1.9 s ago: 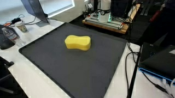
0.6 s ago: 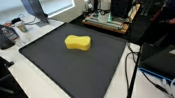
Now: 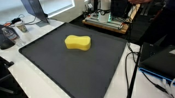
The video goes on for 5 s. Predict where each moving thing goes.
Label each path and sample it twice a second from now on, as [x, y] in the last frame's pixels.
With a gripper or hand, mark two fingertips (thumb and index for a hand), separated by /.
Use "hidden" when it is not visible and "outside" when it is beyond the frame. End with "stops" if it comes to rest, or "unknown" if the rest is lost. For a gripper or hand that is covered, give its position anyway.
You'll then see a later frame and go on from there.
human hand: [132, 1]/[129, 2] outside outside outside outside outside [155, 3]/[154, 7] [153, 4]/[152, 8] [150, 5]/[150, 9] [152, 5]/[151, 9] [154, 6]/[154, 10]
gripper: outside outside outside outside outside outside outside [90, 5]/[92, 5] [90, 5]/[93, 5] [90, 10]/[92, 10] [90, 20]/[92, 21]

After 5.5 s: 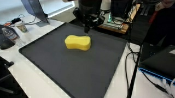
thin wooden stick: [87, 35] [75, 34] [63, 34] [58, 32] [56, 30] [53, 30] [54, 29] [58, 27] [66, 24] [73, 20] [80, 16]
human hand: [157, 6]/[156, 10] [156, 6]/[155, 10] [155, 6]/[155, 10] [155, 6]/[154, 10] [155, 5]/[155, 9] [156, 5]/[155, 9] [157, 5]/[156, 9] [158, 4]/[157, 8] [159, 4]/[158, 7] stops
gripper: [86, 28]/[88, 29] [72, 33]/[74, 34] [59, 31]/[60, 32] [51, 25]/[52, 26] [52, 25]/[52, 26] [48, 25]/[48, 25] [50, 26]/[50, 26] [54, 23]/[54, 23] [64, 20]/[64, 19] [71, 16]/[71, 16] [77, 11]/[77, 11]

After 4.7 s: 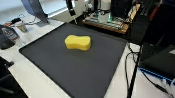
thin wooden stick: [75, 19] [83, 15] [90, 12] [96, 10] [102, 10] [101, 14] [97, 20] [92, 27] [88, 32] [88, 34] [89, 36]
gripper: [73, 15]/[73, 14] [79, 9]/[80, 9] [89, 7]/[90, 7] [90, 6]/[92, 6] [101, 3]/[103, 4] [101, 6]/[103, 6] [96, 12]/[98, 13] [89, 21]/[90, 21] [87, 28]/[88, 28] [87, 29]/[88, 29] [88, 30]/[89, 31]

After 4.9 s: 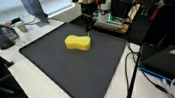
thin wooden stick: [88, 35] [89, 37] [89, 39] [89, 40] [89, 41] [90, 41] [90, 41] [90, 41] [86, 37] [84, 33] [86, 35]
gripper: [87, 30]/[88, 30] [88, 33]/[89, 33] [88, 34]/[89, 35] [88, 35]/[89, 36] [88, 36]/[89, 37] [89, 36]/[90, 37] [89, 37]/[90, 37] [89, 37]/[90, 37] [86, 34]/[87, 34] [82, 24]/[83, 24] [87, 24]/[88, 24]

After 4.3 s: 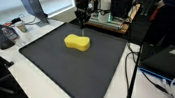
thin wooden stick: [83, 32] [85, 34] [88, 36] [91, 38] [92, 43] [90, 47] [87, 49] [84, 48] [81, 47] [81, 40] [81, 34]
human hand: [159, 4]/[158, 8] [161, 4]/[160, 8] [163, 5]/[162, 9] [165, 5]/[164, 9] [167, 5]/[167, 9] [168, 5]/[167, 9] [167, 5]/[166, 10] [165, 5]/[164, 9] [162, 5]/[162, 9] [162, 4]/[161, 8] [161, 4]/[160, 8]
gripper: [82, 27]/[83, 27] [85, 23]/[87, 23] [89, 27]/[90, 28] [92, 32]/[94, 33] [96, 40]/[97, 41] [93, 44]/[94, 45] [90, 47]/[91, 48] [87, 46]/[88, 47] [80, 43]/[81, 44] [73, 35]/[73, 36] [74, 27]/[74, 27]

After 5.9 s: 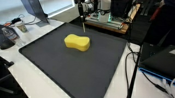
thin wooden stick: [84, 27] [83, 28] [79, 27] [72, 26] [66, 25] [64, 26] [59, 28] [55, 32] [55, 34] [55, 37] [56, 38]
human hand: [161, 3]/[160, 7] [160, 4]/[159, 8] [158, 4]/[157, 9] [156, 6]/[156, 10] [155, 6]/[154, 11] [154, 7]/[154, 11] [155, 7]/[154, 11] [155, 6]/[155, 11] [156, 6]/[155, 11] [156, 6]/[156, 10] [157, 6]/[156, 10]
gripper: [83, 22]/[83, 22] [82, 23]/[82, 23] [78, 22]/[78, 22] [70, 21]/[70, 21] [65, 19]/[64, 20] [63, 20]/[63, 20] [57, 23]/[57, 23] [52, 27]/[52, 27] [50, 30]/[50, 30] [52, 31]/[52, 32] [54, 32]/[55, 33]

